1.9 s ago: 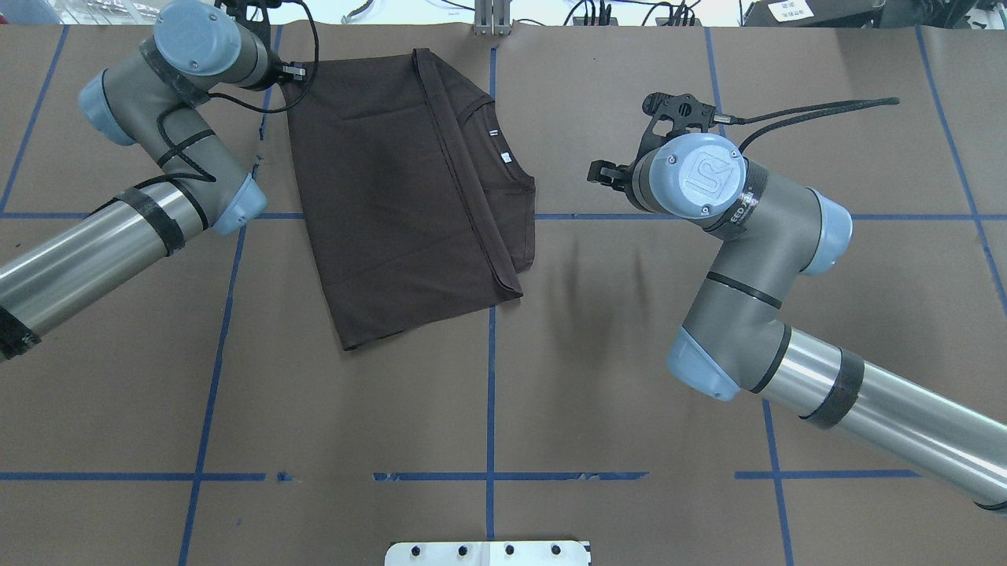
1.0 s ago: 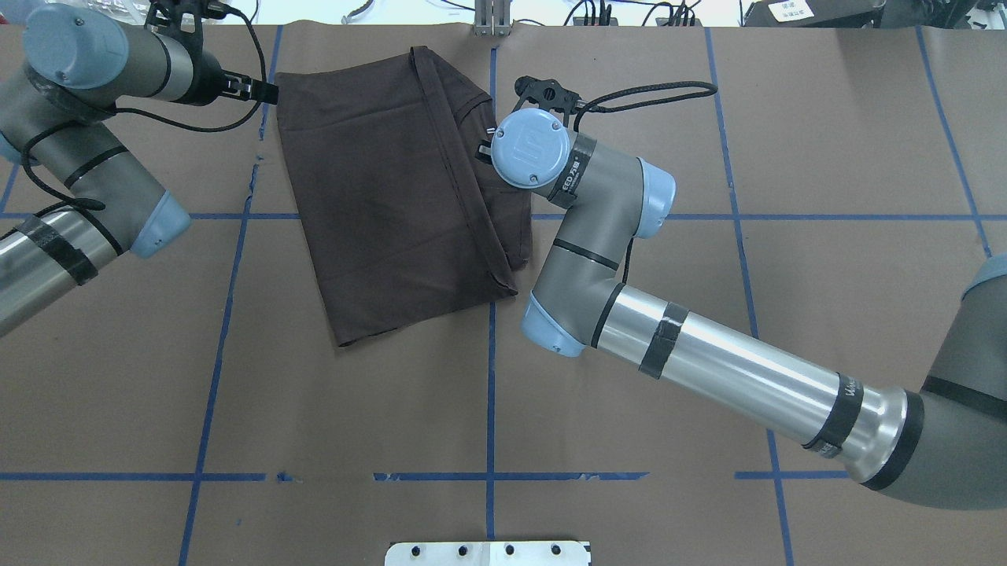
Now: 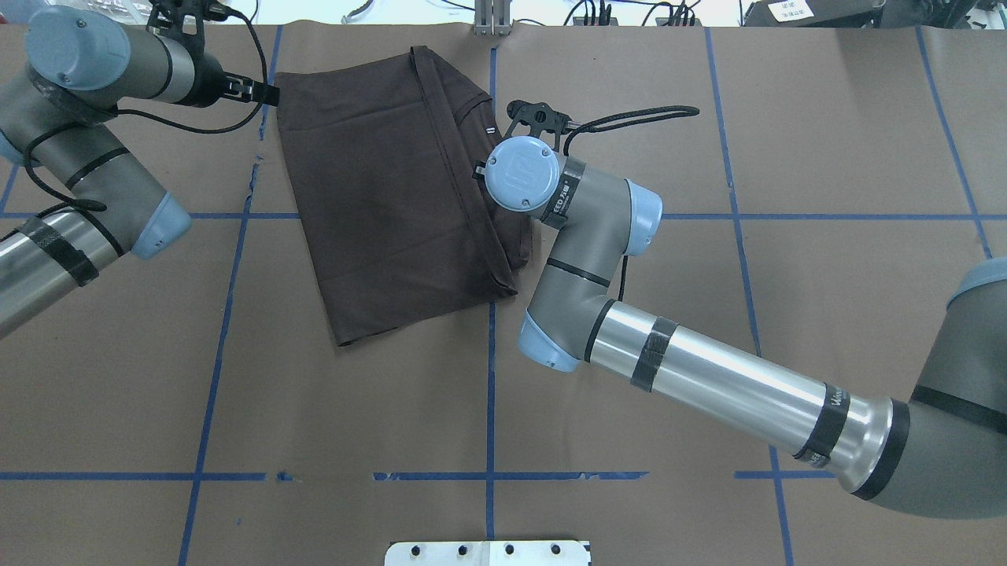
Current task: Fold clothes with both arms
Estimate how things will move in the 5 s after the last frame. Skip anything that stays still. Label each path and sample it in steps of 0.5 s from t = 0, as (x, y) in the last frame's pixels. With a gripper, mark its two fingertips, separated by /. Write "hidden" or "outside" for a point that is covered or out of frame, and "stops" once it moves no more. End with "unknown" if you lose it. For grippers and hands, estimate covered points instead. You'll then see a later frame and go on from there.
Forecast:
dark brown T-shirt: (398, 193) (398, 193) (398, 193) (404, 196) (445, 225) (497, 266) (514, 278) stops
robot's left gripper: (226, 85)/(278, 98) (227, 87)/(279, 100) (228, 89)/(279, 101) (231, 91)/(282, 102) (235, 93)/(286, 103) (243, 97)/(294, 107) (247, 101)/(298, 111) stops
robot's right gripper: (506, 185)/(534, 194) (506, 192)/(534, 200) (510, 195)/(529, 201) (518, 197)/(519, 197) (558, 250)/(559, 250) (618, 328)/(619, 328) (625, 336)/(636, 337) (583, 353)/(641, 349) (563, 417)/(623, 400) (570, 435)/(604, 424) (584, 433)/(586, 432)

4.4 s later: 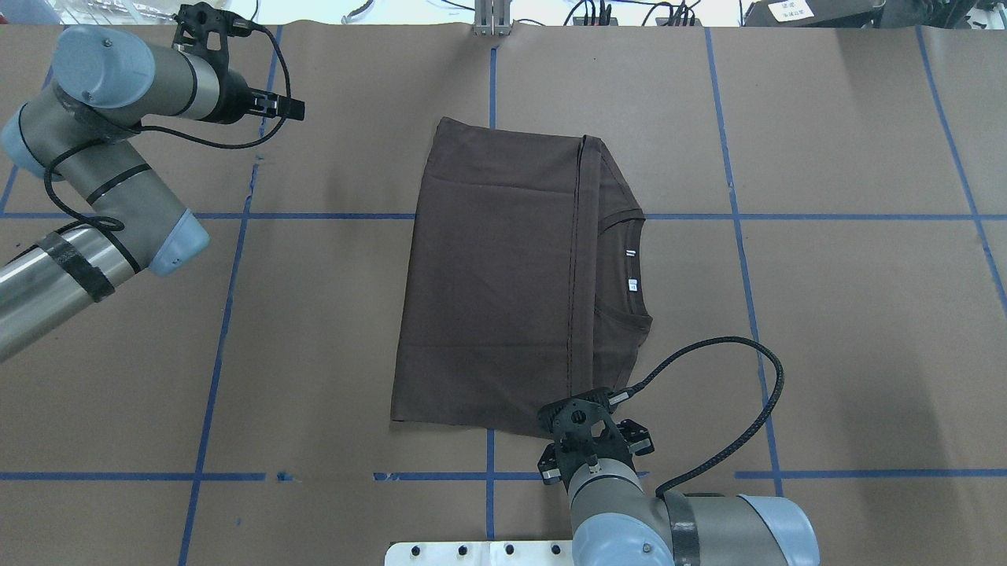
dark brown T-shirt: (514, 278) (514, 278) (520, 282) (530, 291) stops
robot's left gripper: (252, 102)/(303, 112) (253, 103)/(304, 113) (253, 104)/(304, 114) (255, 105)/(305, 115) (255, 106)/(306, 116) (257, 108)/(307, 118) (259, 110)/(309, 120) (260, 111)/(310, 121) (264, 117)/(314, 126) (270, 115)/(320, 123) (317, 176)/(367, 175)
robot's right gripper: (568, 434)/(608, 420) (585, 433)/(586, 433) (600, 428)/(601, 428) (624, 444)/(628, 444) (600, 448)/(648, 451) (603, 427)/(666, 421) (611, 427)/(673, 418) (619, 418)/(681, 409) (644, 398)/(705, 389) (665, 363)/(727, 354) (667, 339)/(726, 341)

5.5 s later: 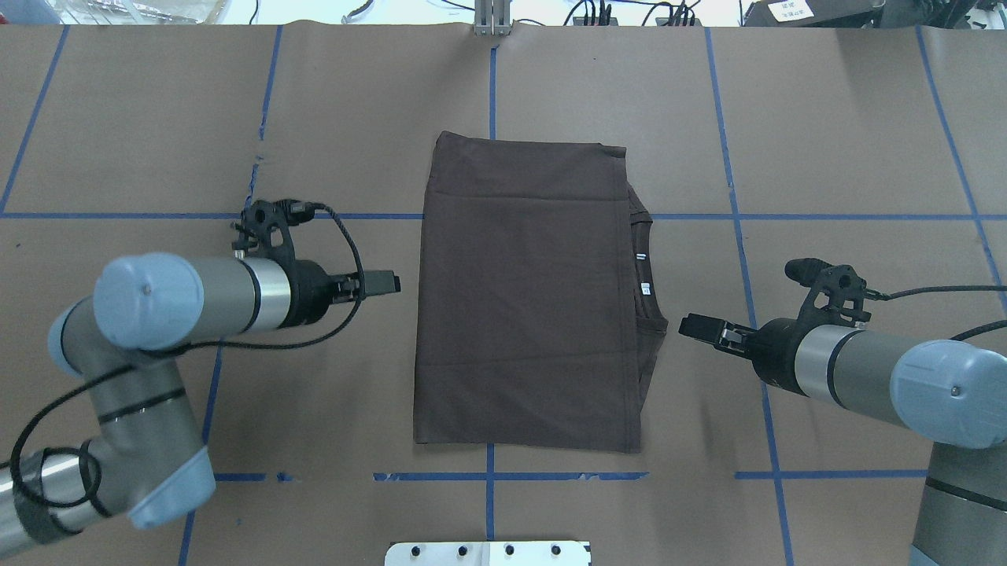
robot's left gripper: (353, 317)/(403, 305) (398, 406)/(427, 387) (412, 434)/(439, 416) (421, 437)/(449, 420) (430, 435)/(449, 423) (432, 434)/(449, 424) (442, 425)/(443, 424) (446, 424)/(447, 423) stops
robot's right gripper: (684, 322)/(736, 344) (687, 312)/(735, 340) (688, 312)/(736, 340) (689, 312)/(737, 340) (689, 312)/(737, 340) (688, 313)/(737, 340) (673, 323)/(718, 351) (613, 352)/(647, 377) (602, 373)/(637, 399) (607, 379)/(644, 405) (610, 385)/(648, 410)

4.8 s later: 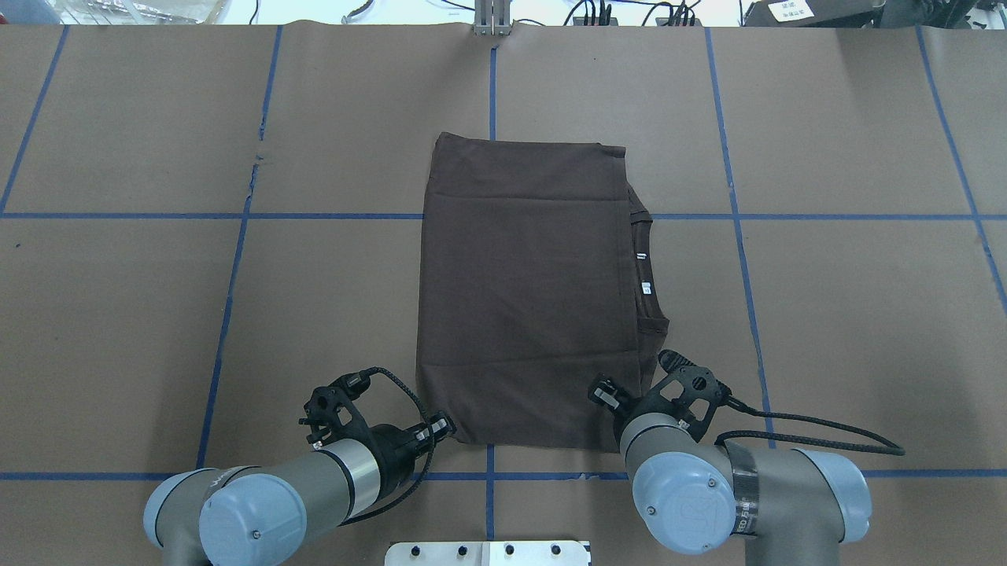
dark brown T-shirt: (533, 294) (533, 294) (533, 294) (533, 294) (531, 296) (512, 328) (489, 373) (488, 347) (485, 337) stops
robot's left gripper: (451, 424)/(453, 424) (452, 424)/(453, 424) (452, 424)/(453, 424) (452, 425)/(454, 424) (455, 423)/(456, 422) (431, 428)/(432, 427) (399, 451)/(401, 450) (410, 391)/(411, 390) (408, 311)/(409, 310) (401, 279)/(402, 278) (394, 273)/(396, 272)
robot's right gripper: (609, 383)/(647, 409) (611, 386)/(648, 411) (612, 387)/(646, 410) (621, 394)/(625, 398) (616, 390)/(618, 392) (585, 407)/(587, 409) (590, 454)/(593, 456) (585, 405)/(587, 407) (570, 342)/(572, 344) (562, 309)/(564, 311) (560, 294)/(562, 296)

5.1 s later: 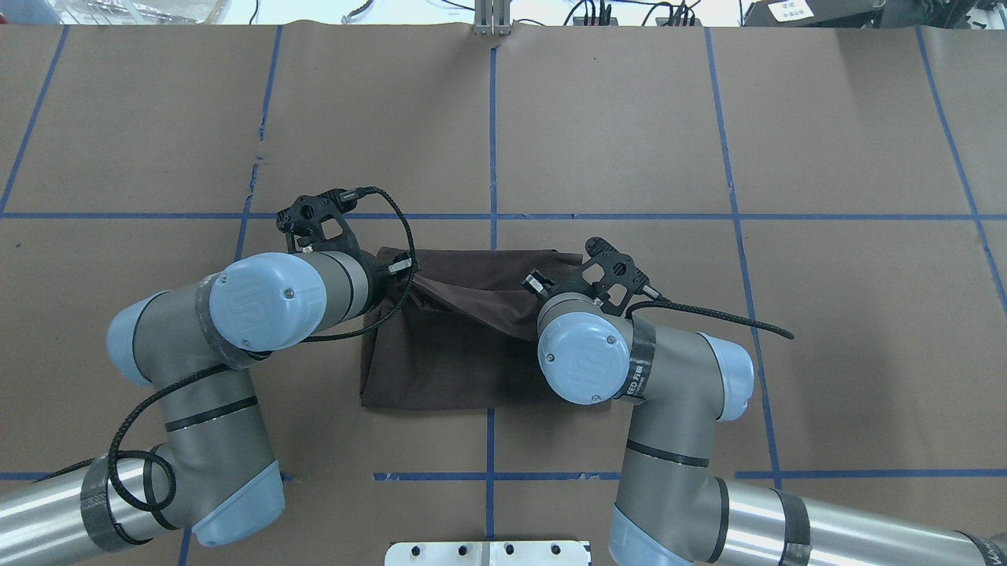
robot's left gripper: (394, 272)/(396, 272) (394, 269)/(396, 269) (390, 265)/(391, 265) (371, 256)/(391, 250) (334, 233)/(390, 222) (333, 238)/(390, 229) (359, 297)/(417, 294) (373, 340)/(431, 341) (392, 325)/(449, 326) (387, 301)/(444, 300) (380, 238)/(436, 234)
robot's right gripper: (558, 293)/(560, 295) (555, 288)/(557, 290) (558, 286)/(561, 288) (540, 272)/(577, 293) (509, 290)/(567, 309) (512, 302)/(573, 300) (533, 250)/(595, 251) (545, 234)/(608, 237) (552, 236)/(614, 240) stops

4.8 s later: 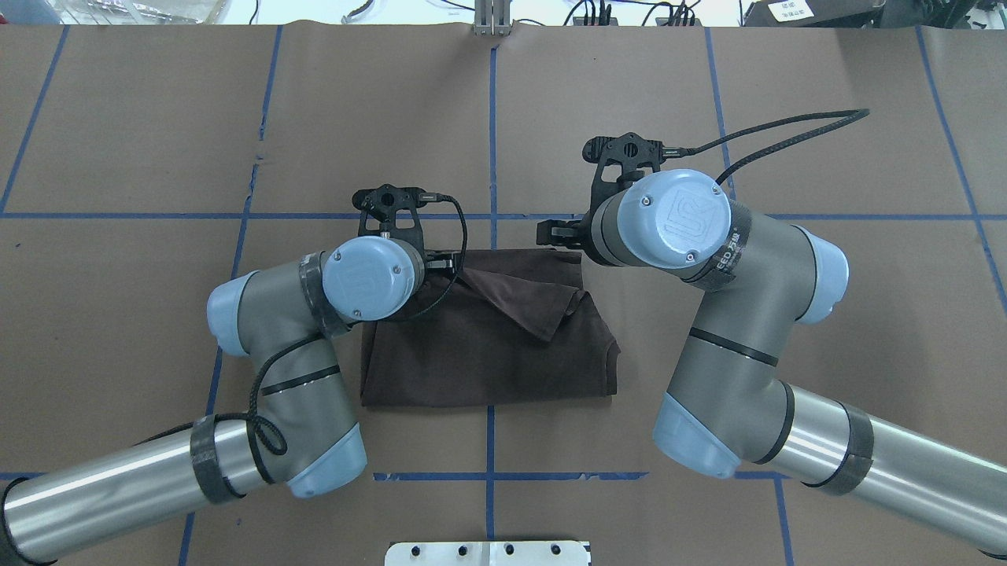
dark brown T-shirt: (485, 329) (485, 326) (485, 325) (485, 325) (485, 325) (485, 325) (485, 325) (491, 318) (507, 299) stops
robot's left gripper: (385, 262)/(443, 260) (357, 201)/(412, 199) (320, 141)/(378, 150) (302, 136)/(358, 147) (300, 137)/(357, 148) (297, 140)/(353, 151) (296, 142)/(352, 152) (295, 142)/(352, 152) (293, 144)/(349, 154) stops
robot's right gripper: (556, 238)/(618, 241) (555, 237)/(617, 241) (535, 254)/(598, 262) (508, 272)/(569, 275) (492, 283)/(550, 282) (496, 303)/(551, 297) (520, 297)/(543, 293) (555, 248)/(556, 248) (544, 216)/(565, 211) (509, 212)/(565, 202) (516, 260)/(574, 251)

